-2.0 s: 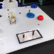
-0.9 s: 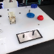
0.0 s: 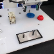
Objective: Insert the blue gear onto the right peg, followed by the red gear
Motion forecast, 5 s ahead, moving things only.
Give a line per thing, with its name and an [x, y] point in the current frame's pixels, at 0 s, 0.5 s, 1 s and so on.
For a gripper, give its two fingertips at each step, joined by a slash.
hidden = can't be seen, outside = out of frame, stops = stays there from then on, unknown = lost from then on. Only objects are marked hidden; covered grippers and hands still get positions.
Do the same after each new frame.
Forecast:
blue gear: [31, 15] [31, 15] [31, 15] [32, 15] [33, 13] [35, 13] [36, 14] [38, 15] [37, 21] [36, 27] [34, 29]
robot gripper: [25, 12]/[37, 10] [24, 15]/[35, 14] [25, 17]/[36, 15] [28, 17]/[36, 15] [29, 15]/[37, 14] [30, 14]/[39, 13] [31, 16]/[41, 14] [32, 17]/[43, 15] [32, 23]/[43, 21] [30, 29]/[42, 27] [29, 31]/[40, 29]

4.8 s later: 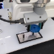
blue gear: [35, 28] [34, 29] [34, 29] [34, 29] [33, 30] [33, 30] [33, 30] [33, 30] [34, 30] [34, 30] [34, 30]
robot gripper: [29, 31]/[41, 29] [28, 32]/[40, 29] [28, 32]/[40, 29] [28, 32]/[40, 30] [28, 32]/[40, 30] [28, 32]/[39, 30] [28, 32]/[39, 30] [28, 32]/[39, 30] [28, 32]/[40, 30] [28, 33]/[40, 31] [28, 33]/[40, 31]

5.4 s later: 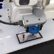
blue gear: [34, 30] [34, 30] [35, 30] [34, 31] [33, 33] [33, 34] stops
robot gripper: [28, 32]/[40, 30] [28, 32]/[40, 30] [29, 33]/[41, 30] [28, 34]/[40, 31] [28, 36]/[39, 33] [28, 37]/[39, 34] [28, 35]/[41, 33] [28, 31]/[43, 28] [30, 24]/[44, 22] [32, 19]/[46, 16] [37, 16]/[49, 14]

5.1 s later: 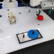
red gear: [40, 18] [40, 18] [40, 18] [41, 18] [42, 17] [44, 14] [44, 12] [43, 13] [42, 18] [40, 24] [37, 28]
robot gripper: [38, 16]/[50, 14] [38, 19]/[49, 17] [37, 20]/[48, 18] [36, 20]/[46, 18] [39, 19]/[45, 18] [40, 15]/[47, 14] [40, 14]/[48, 13] [39, 16]/[47, 14] [38, 20]/[47, 19] [36, 26]/[45, 25] [33, 31]/[42, 29]

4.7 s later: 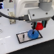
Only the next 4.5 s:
red gear: [39, 26] [36, 29] [35, 31] [35, 30] [35, 30] [36, 29] [36, 29] [35, 30] [34, 32] [34, 33]
robot gripper: [35, 29]/[44, 27] [32, 32]/[41, 30] [31, 33]/[40, 31] [31, 33]/[40, 31] [31, 33]/[40, 31] [32, 31]/[41, 30] [31, 31]/[40, 30] [31, 33]/[39, 31] [30, 35]/[39, 33] [30, 36]/[39, 34]

